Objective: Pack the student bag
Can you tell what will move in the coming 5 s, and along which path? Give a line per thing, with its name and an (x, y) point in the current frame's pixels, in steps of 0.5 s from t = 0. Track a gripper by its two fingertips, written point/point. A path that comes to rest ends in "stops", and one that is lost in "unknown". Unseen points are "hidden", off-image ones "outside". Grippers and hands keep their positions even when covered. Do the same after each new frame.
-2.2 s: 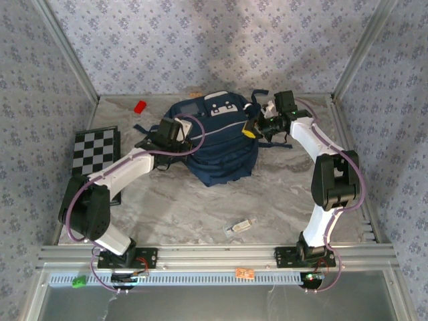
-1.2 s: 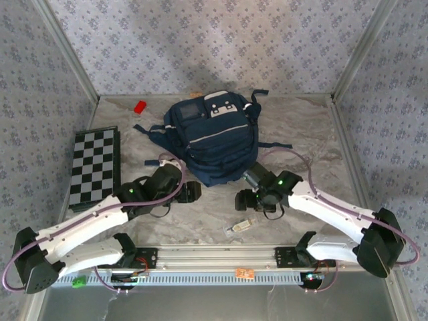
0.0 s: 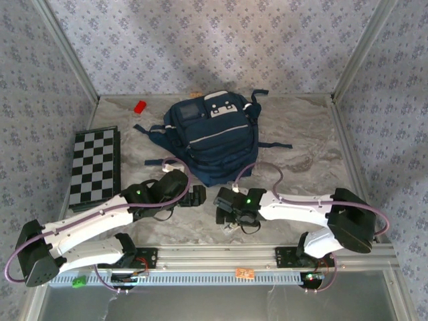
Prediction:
small stationery item in clear packaging: (239, 225) hidden hidden hidden hidden hidden (234, 211) (235, 211) (238, 208) (246, 197) (251, 185)
left gripper: (205, 189)/(204, 202) (205, 189)/(204, 202) (200, 189)/(199, 203) (193, 189)/(193, 203) (189, 189)/(189, 202) (189, 189)/(190, 202) (190, 189)/(190, 202) (191, 189)/(191, 202) (190, 186)/(190, 198) (189, 167)/(188, 180) (208, 152)/(201, 164)
right gripper: (218, 209)/(218, 223) (218, 216)/(218, 229) (213, 217)/(213, 230) (205, 214)/(205, 227) (205, 211)/(205, 223) (215, 208)/(215, 219) (224, 205)/(224, 217) (225, 209)/(225, 219) (228, 210)/(229, 217) (237, 200)/(238, 207) (245, 189)/(246, 197)

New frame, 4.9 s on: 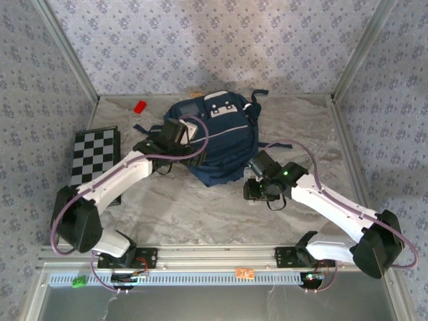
navy blue backpack: (213, 136) (213, 136) (213, 136) (215, 142) (221, 150) (225, 155) stops
small stationery item in clear packaging: (250, 186) (253, 183) (255, 183) (256, 178) (255, 164) (250, 150) (241, 149) (237, 150) hidden hidden hidden
left gripper: (205, 153)/(199, 165) (217, 149)/(209, 161) (213, 140)/(211, 144) (221, 142)/(219, 145) (231, 147)/(230, 151) (235, 149)/(235, 153) (233, 147)/(232, 151) (231, 147)/(230, 151) (223, 148)/(223, 154) (213, 149)/(215, 157) (212, 149)/(215, 157)
right gripper: (245, 190)/(245, 197) (248, 187)/(249, 194) (249, 186)/(250, 193) (250, 182)/(251, 189) (248, 166)/(248, 173) (243, 149)/(244, 156) (240, 142)/(240, 150) (237, 142)/(238, 150) (235, 156)/(235, 165) (232, 174)/(233, 184) (220, 180)/(223, 191)

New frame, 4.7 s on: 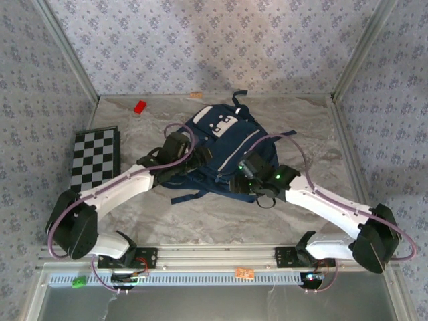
left gripper: (209, 150)/(212, 159) (213, 148)/(217, 156) (201, 149)/(205, 157) (196, 150)/(200, 158) (193, 151)/(196, 159) (193, 151)/(196, 159) (194, 152)/(197, 160) (198, 159)/(199, 166) (203, 165)/(201, 172) (207, 171)/(204, 178) (209, 172)/(205, 179)
right gripper: (231, 181)/(232, 191) (215, 179)/(217, 191) (203, 179)/(207, 189) (203, 183)/(207, 192) (202, 185)/(206, 193) (200, 185)/(203, 191) (202, 184)/(205, 190) (209, 185)/(212, 191) (216, 186)/(219, 192) (221, 187)/(225, 193) (221, 187)/(225, 193)

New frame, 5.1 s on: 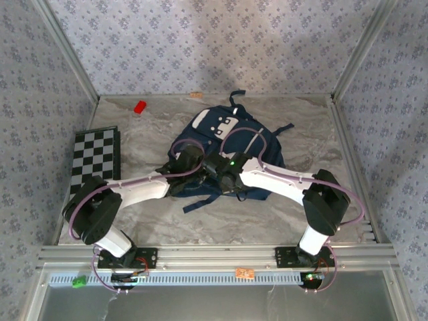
navy blue backpack: (227, 153) (222, 151) (220, 150) (217, 148) (216, 148) (216, 148) (216, 148) (217, 148) (216, 153) (215, 158) (215, 159)
left gripper: (209, 172)/(205, 179) (203, 150)/(207, 157) (207, 156)/(208, 163) (211, 161)/(209, 169) (212, 164)/(210, 171) (211, 164)/(209, 171) (210, 162)/(210, 169) (210, 157)/(213, 163) (198, 154)/(201, 161) (180, 145)/(183, 152) (181, 160)/(172, 179)
right gripper: (221, 187)/(225, 193) (227, 183)/(231, 189) (227, 184)/(231, 190) (227, 185)/(231, 191) (222, 183)/(226, 189) (216, 179)/(220, 186) (217, 178)/(221, 184) (221, 177)/(225, 183) (225, 182)/(228, 188) (206, 191)/(209, 196) (201, 193)/(205, 198)

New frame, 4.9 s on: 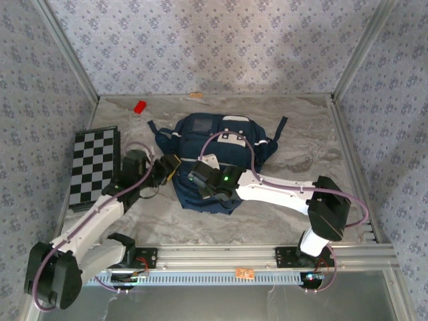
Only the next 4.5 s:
left gripper: (179, 160)/(170, 178) (189, 163)/(181, 181) (182, 157)/(177, 167) (184, 152)/(175, 165) (194, 156)/(184, 173) (195, 160)/(183, 176) (193, 157)/(176, 174) (163, 157)/(152, 169) (146, 159)/(143, 170) (150, 160)/(150, 174)
right gripper: (201, 193)/(205, 198) (201, 193)/(205, 198) (213, 190)/(216, 196) (211, 189)/(214, 194) (207, 189)/(210, 194) (214, 186)/(217, 191) (222, 175)/(226, 184) (282, 172)/(291, 174) (301, 165)/(308, 169) (281, 156)/(282, 168)

